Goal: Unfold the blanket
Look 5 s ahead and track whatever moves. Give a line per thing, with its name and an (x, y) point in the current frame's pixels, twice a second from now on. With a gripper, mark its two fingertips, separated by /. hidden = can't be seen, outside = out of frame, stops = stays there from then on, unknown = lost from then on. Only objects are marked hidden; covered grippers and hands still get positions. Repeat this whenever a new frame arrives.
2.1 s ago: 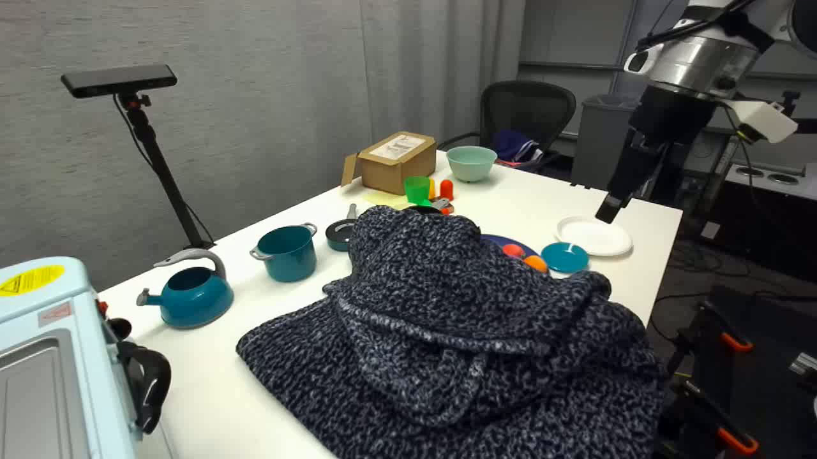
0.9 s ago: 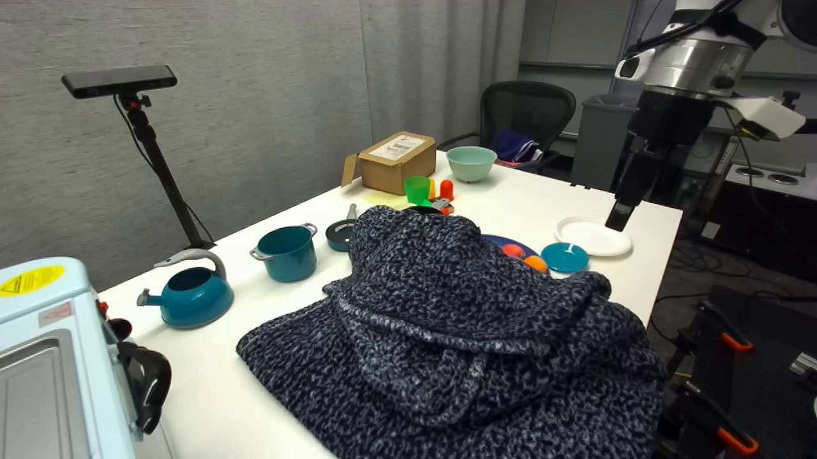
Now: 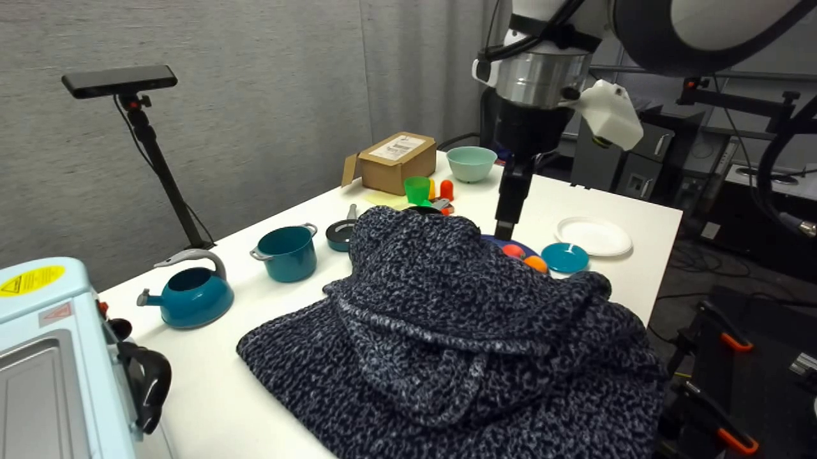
dark speckled knit blanket: (467, 348) (467, 348) (467, 348) (467, 348) (467, 347) (465, 343) (463, 339) (464, 334) (470, 330) (483, 326) (494, 329)
gripper: (510, 202)/(502, 235) (475, 234)/(458, 276) (455, 281)/(434, 325) (444, 302)/(422, 354) (423, 339)/(406, 381) (394, 297)/(389, 307) (408, 209)/(407, 210) (455, 151)/(454, 151) (514, 117)/(513, 117) (564, 116)/(563, 116) (594, 124)/(590, 125)

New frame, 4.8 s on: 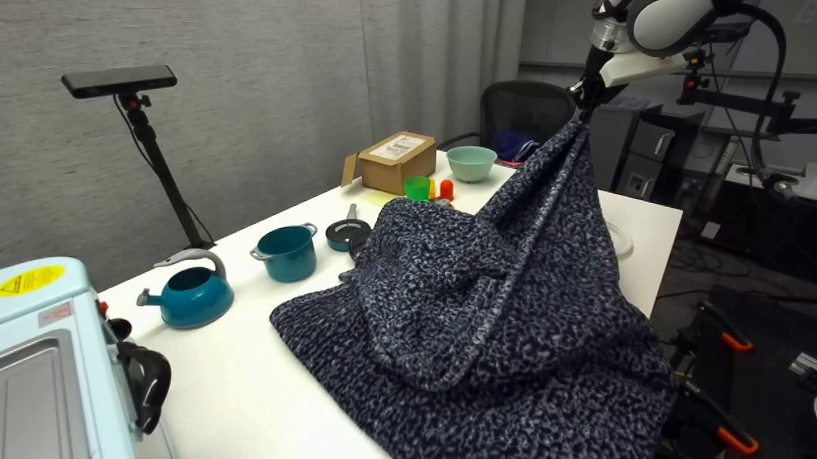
gripper: (585, 118)/(584, 118) (599, 129)/(583, 133) (551, 140)/(518, 146) (490, 191)/(453, 189) (489, 260)/(456, 272) (464, 314)/(444, 350) (463, 326)/(466, 380) (448, 322)/(453, 369) (435, 330)/(434, 344) (444, 277)/(444, 278) (493, 185)/(493, 186)

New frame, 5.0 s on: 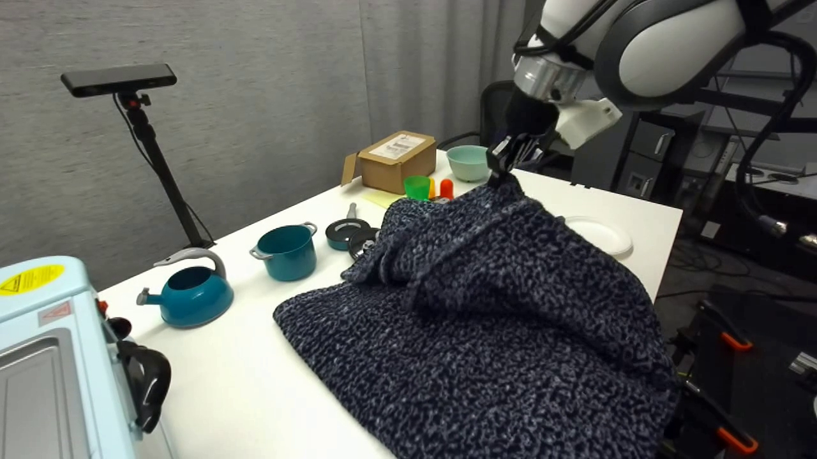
dark speckled knit blanket: (494, 328) (502, 311) (512, 314) (516, 318) stops
gripper: (493, 185)/(493, 186) (568, 131)/(567, 131) (638, 136)/(637, 136) (694, 161)/(692, 161) (703, 154)/(677, 151) (642, 141)/(598, 141) (602, 150)/(566, 155) (580, 150)/(554, 161) (579, 150)/(554, 161) (574, 160)/(554, 175) (538, 160)/(526, 182)

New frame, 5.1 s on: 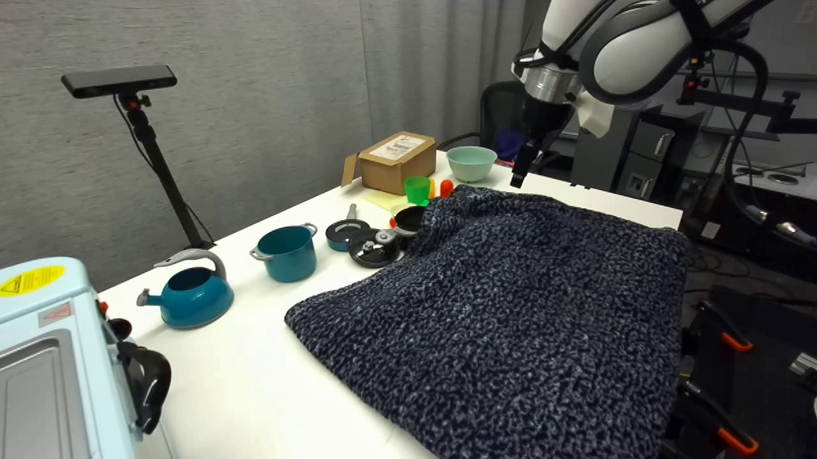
gripper: (526, 162)/(516, 185) (496, 162)/(487, 189) (492, 179)/(483, 206) (486, 191)/(479, 206) (491, 179)/(490, 180) (510, 160)/(509, 161) (524, 166)/(514, 170) (523, 157)/(515, 160) (536, 169)/(517, 176) (553, 181)/(524, 190) (569, 187)/(540, 195)

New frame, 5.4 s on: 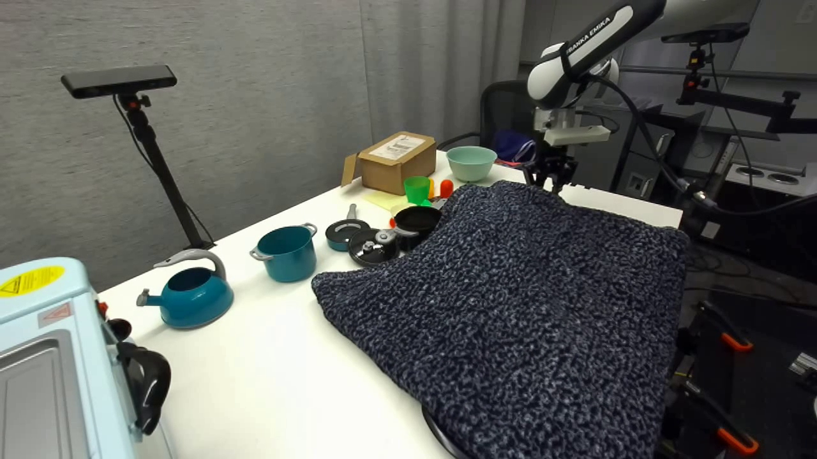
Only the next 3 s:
gripper: (556, 201)/(541, 203) (546, 187)/(545, 187) (546, 164)/(545, 164) (553, 161)/(547, 162) (543, 145)/(521, 149) (510, 146)/(484, 145) (495, 169)/(474, 172)

